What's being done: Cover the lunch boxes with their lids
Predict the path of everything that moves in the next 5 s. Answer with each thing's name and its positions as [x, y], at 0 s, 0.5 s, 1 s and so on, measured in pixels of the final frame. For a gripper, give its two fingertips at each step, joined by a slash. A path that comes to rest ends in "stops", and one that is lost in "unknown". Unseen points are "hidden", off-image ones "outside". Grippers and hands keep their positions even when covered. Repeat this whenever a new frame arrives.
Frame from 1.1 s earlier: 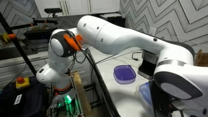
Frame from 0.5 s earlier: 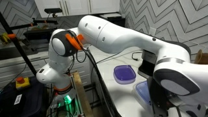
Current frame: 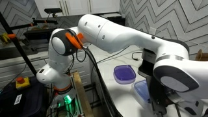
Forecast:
gripper: [149, 103]/[149, 102] [148, 99]/[148, 98] [147, 101]/[147, 99] [147, 102]/[147, 101] [147, 102]/[147, 101] [147, 102]/[147, 101] [147, 103]/[147, 102] [147, 103]/[147, 102] [147, 104]/[147, 101] [151, 107]/[148, 94] [153, 98]/[147, 82]

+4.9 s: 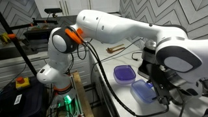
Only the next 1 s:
gripper: [153, 100]/[148, 84] [147, 87]/[142, 73] [140, 82]/[135, 69]

